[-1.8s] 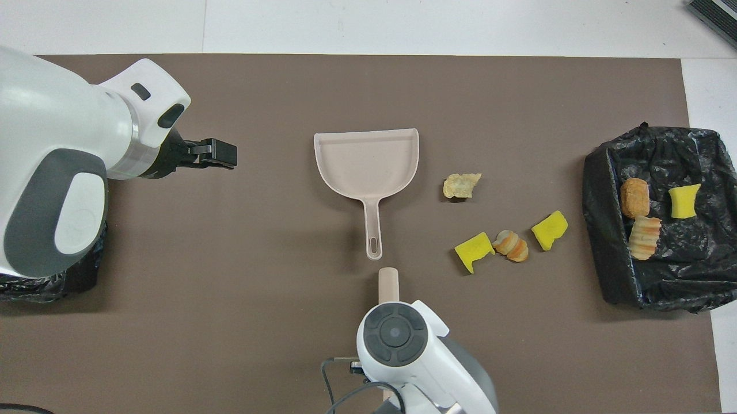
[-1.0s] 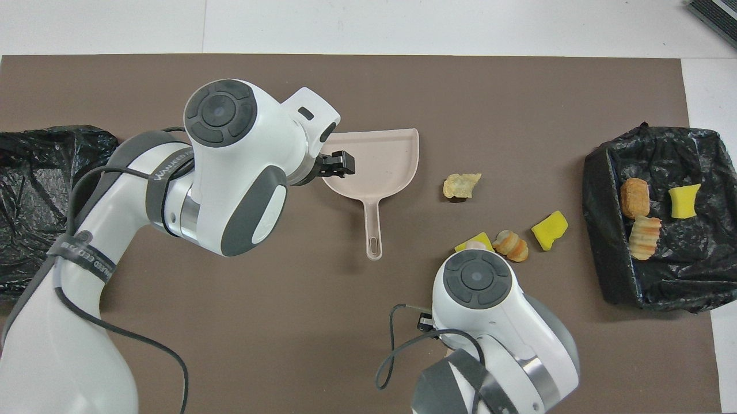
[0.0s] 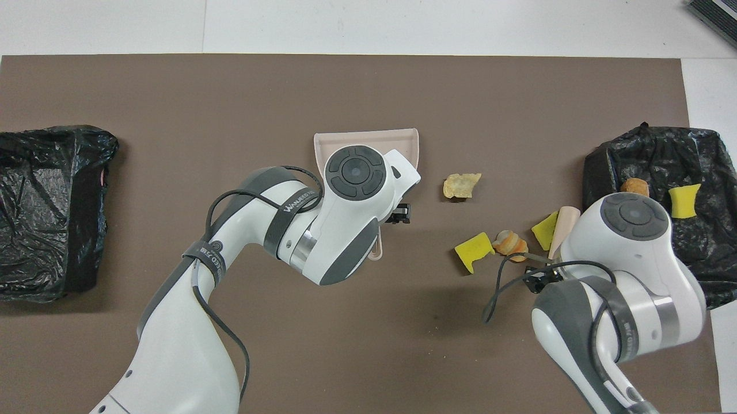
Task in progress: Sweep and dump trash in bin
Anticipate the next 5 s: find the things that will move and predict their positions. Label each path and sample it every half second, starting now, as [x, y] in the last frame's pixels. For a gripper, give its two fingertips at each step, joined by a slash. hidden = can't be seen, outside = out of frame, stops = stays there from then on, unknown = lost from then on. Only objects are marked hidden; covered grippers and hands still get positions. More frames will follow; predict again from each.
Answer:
beige dustpan: [367, 173] [367, 173] [358, 165] [330, 158] [276, 194] [267, 202] [275, 218] [289, 247] [301, 263] stops
beige hand brush: [555, 270] [569, 266] [535, 264] [482, 263] [509, 257] [522, 237] [517, 228] [486, 237] [455, 253] [404, 272] [376, 276]
yellow sponge piece: [473, 251] [473, 251] [467, 251] [414, 255] [403, 258] [401, 259] [401, 259] [401, 259] [392, 260] [363, 265] [349, 274]
yellow sponge piece: [549, 230] [549, 230] [518, 231] [460, 230] [475, 225] [485, 207] [484, 199] [458, 207] [429, 218] [382, 235] [354, 238]
croissant piece: [462, 185] [462, 185] [462, 185] [462, 185] [462, 185] [462, 185] [456, 188] [435, 198] [406, 211] [362, 224] [340, 219]
croissant piece: [511, 245] [511, 245] [501, 247] [448, 255] [437, 260] [435, 261] [435, 261] [435, 261] [425, 266] [387, 286] [374, 297]
robot's left gripper: [389, 223]/[352, 220] [377, 224]/[358, 223] [350, 217]/[335, 214] [271, 216]/[258, 206] [217, 243]/[206, 232] [207, 244]/[198, 231] [210, 256]/[203, 243] [238, 287]/[234, 272] stops
robot's right gripper: [567, 297]/[554, 294] [572, 296]/[560, 296] [546, 292]/[534, 293] [486, 296]/[475, 298] [526, 287]/[515, 290] [542, 266]/[531, 269] [532, 254]/[521, 257] [490, 269]/[480, 273] [463, 286]/[452, 289] [404, 307]/[393, 309] [350, 311]/[339, 311]

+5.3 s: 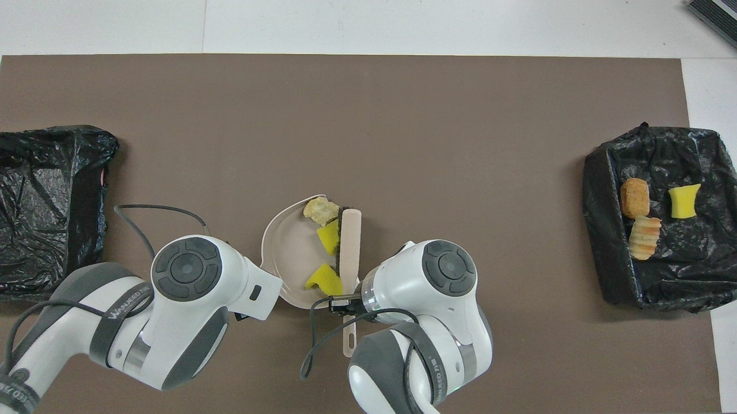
beige dustpan: [301, 256] [299, 245] [301, 263] [302, 271] [302, 274] [300, 262] [297, 249] [290, 239] [288, 247] [274, 247] [261, 235]
beige hand brush: [350, 276] [337, 274] [382, 281] [390, 302] [365, 307] [330, 293] [359, 286] [389, 285] [406, 291] [411, 259] [401, 210]
yellow sponge piece: [325, 279] [315, 269] [316, 288] [315, 297] [314, 300] [295, 279] [292, 265] [287, 257] [282, 265] [267, 263] [254, 252]
yellow sponge piece: [330, 236] [326, 227] [333, 247] [334, 257] [334, 262] [316, 248] [323, 233] [316, 219] [316, 231] [303, 232] [288, 220]
croissant piece: [321, 210] [318, 200] [327, 220] [329, 230] [329, 234] [317, 220] [321, 201] [331, 175] stops
croissant piece: hidden hidden [372, 298] [371, 298] [356, 297] hidden [326, 262] [318, 251] [314, 263] [299, 264] [285, 252]
robot's left gripper: [245, 283]/[239, 269] [245, 284]/[240, 270] [240, 293]/[237, 279] [240, 294]/[237, 279] [240, 294]/[237, 279] [241, 291]/[237, 277] [246, 288]/[237, 276] [241, 291]/[233, 279] [229, 289]/[223, 276] [216, 284]/[211, 271] [200, 270]/[194, 257]
robot's right gripper: [339, 310]/[327, 308] [355, 314]/[343, 311] [425, 328]/[413, 328] [423, 344]/[411, 346] [360, 342]/[348, 341] [325, 327]/[313, 325] [381, 325]/[367, 323] [411, 336]/[398, 337] [431, 335]/[418, 337] [440, 282]/[428, 287] [420, 232]/[409, 236]

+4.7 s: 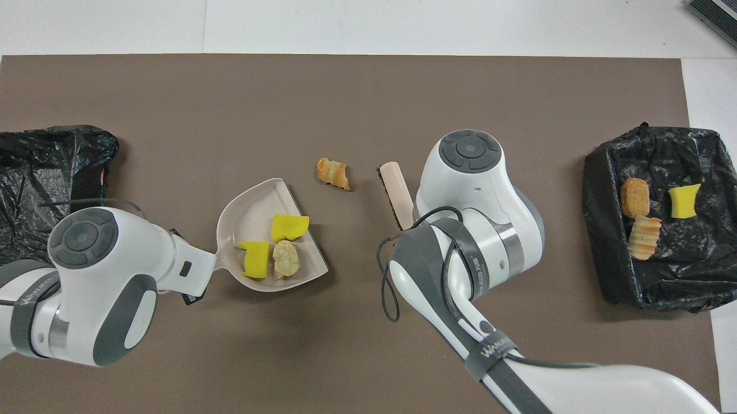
beige dustpan: [261, 241] [260, 229] [255, 217] [257, 209] [263, 208] [264, 206] [264, 204] [271, 204] [287, 205] stops
beige hand brush: [409, 225] [393, 196] [376, 201] [364, 209] [348, 216] [326, 231] [324, 241] [347, 230] [355, 225] [323, 246] [321, 249]
yellow sponge piece: [254, 258] [253, 246] [250, 235] [251, 226] [257, 225] [257, 224] [258, 221] [265, 221] [279, 221] [280, 227] [282, 227]
yellow sponge piece: [290, 227] [287, 214] [282, 202] [284, 194] [288, 195] [284, 193] [281, 189] [288, 189] [305, 191] [286, 202] [291, 198]
croissant piece: [333, 174] [333, 174] [333, 174] [327, 175] [315, 177] [310, 177] hidden [319, 184] hidden hidden [311, 186]
croissant piece: [286, 259] [284, 246] [280, 233] [282, 225] [287, 225] [287, 224] [288, 220] [295, 220] [309, 222] hidden hidden
robot's left gripper: [201, 277]/[195, 263] [202, 265]/[196, 252] [198, 248]/[191, 235] [206, 245]/[200, 233] [209, 244]/[202, 232] [211, 244]/[204, 232] [212, 244]/[204, 232] [217, 236]/[210, 224] [232, 237]/[227, 224] stops
robot's right gripper: [429, 253]/[418, 257] [410, 223]/[399, 227] [391, 234]/[381, 239] [381, 241]/[371, 246] [356, 251]/[346, 257] [339, 276]/[328, 283] [358, 276]/[347, 282] [391, 247]/[381, 252] [369, 260]/[358, 265] [340, 282]/[329, 286] [353, 290]/[341, 295]

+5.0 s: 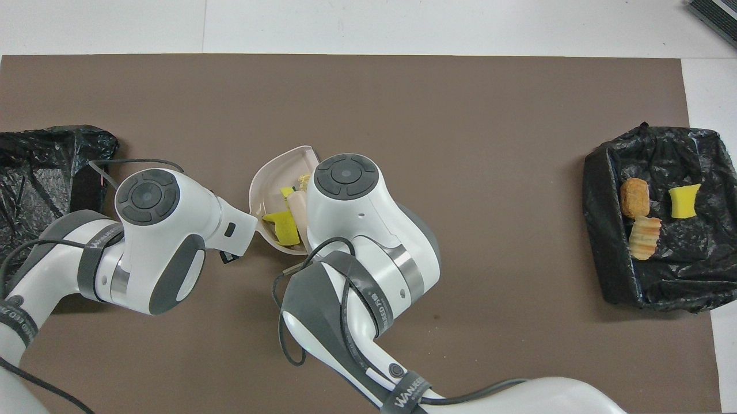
beige dustpan: [289, 206] [288, 204] [258, 189] [219, 174] [151, 168] [39, 188] [2, 221] [2, 243] [2, 252] hidden hidden
beige hand brush: [321, 250] hidden hidden [363, 341] stops
yellow sponge piece: [282, 227] [282, 225] [255, 211] [220, 197] [151, 194] [45, 205] hidden hidden hidden hidden hidden
yellow sponge piece: [291, 198] [292, 199] [257, 182] [216, 166] [142, 159] [29, 166] hidden [8, 195] [8, 200] [6, 213] [3, 223]
croissant piece: [311, 186] [310, 186] [276, 167] [235, 147] [165, 141] [63, 149] hidden [38, 195] [40, 192] stops
croissant piece: hidden [309, 224] [283, 206] [248, 187] [180, 181] [78, 191] hidden [1, 233] [26, 233] [47, 232] [47, 232]
robot's left gripper: [234, 238]/[229, 225] [231, 236]/[225, 224] [205, 232]/[196, 221] [144, 225]/[132, 215] [33, 234]/[21, 223] outside outside outside outside outside outside
robot's right gripper: [356, 291]/[344, 296] [375, 325]/[361, 326] [383, 375]/[370, 376] [372, 382]/[360, 383] [373, 376]/[358, 377] [390, 368]/[342, 371] [429, 311]/[378, 317] [500, 250]/[445, 262] [591, 211]/[532, 225] [677, 190]/[619, 207] [704, 189]/[641, 196]

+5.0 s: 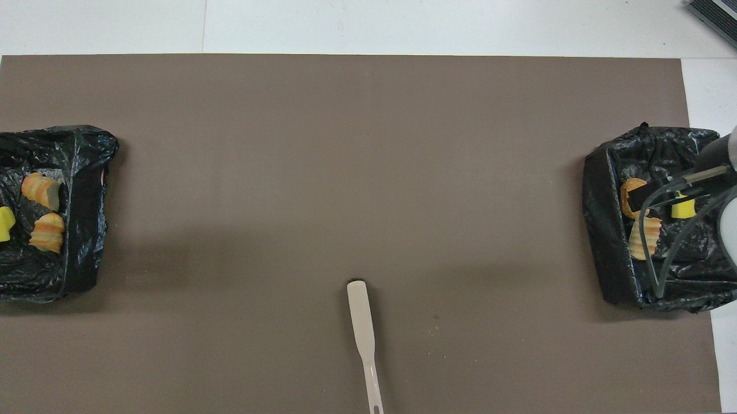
beige dustpan: hidden hidden [94, 122] [195, 119] [273, 122] [330, 141] [359, 163] [364, 175] [363, 187] stops
robot's left gripper: outside outside [18, 171]/[3, 156] [154, 184]/[136, 176] [269, 191]/[252, 189] [351, 206]/[335, 205] [363, 229]/[349, 228] [363, 243]/[349, 241] [375, 236]/[339, 235] [322, 196]/[277, 203] [249, 194]/[202, 201]
robot's right gripper: [703, 189]/[640, 196] [710, 193]/[646, 197] stops

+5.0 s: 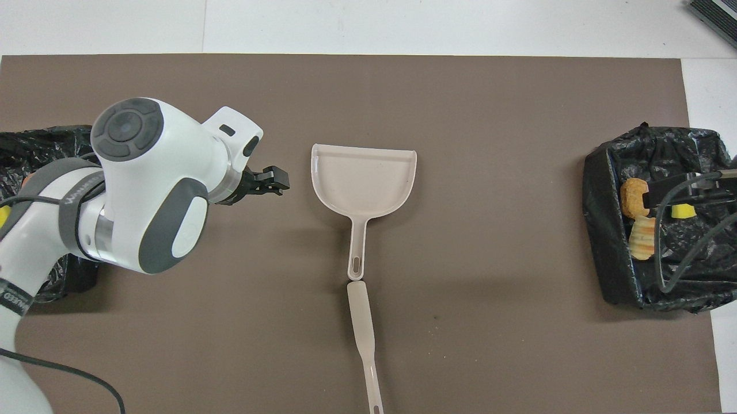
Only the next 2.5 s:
robot's left gripper: [245, 195]/[198, 201] [193, 196]/[142, 200] [143, 203]/[84, 201] [98, 207]/[33, 210] [83, 213]/[13, 213] [81, 208]/[11, 208]
robot's right gripper: [709, 199]/[647, 200] [709, 199]/[647, 200] [709, 199]/[647, 200] [684, 197]/[621, 203] [695, 202]/[631, 207] [698, 202]/[634, 204]

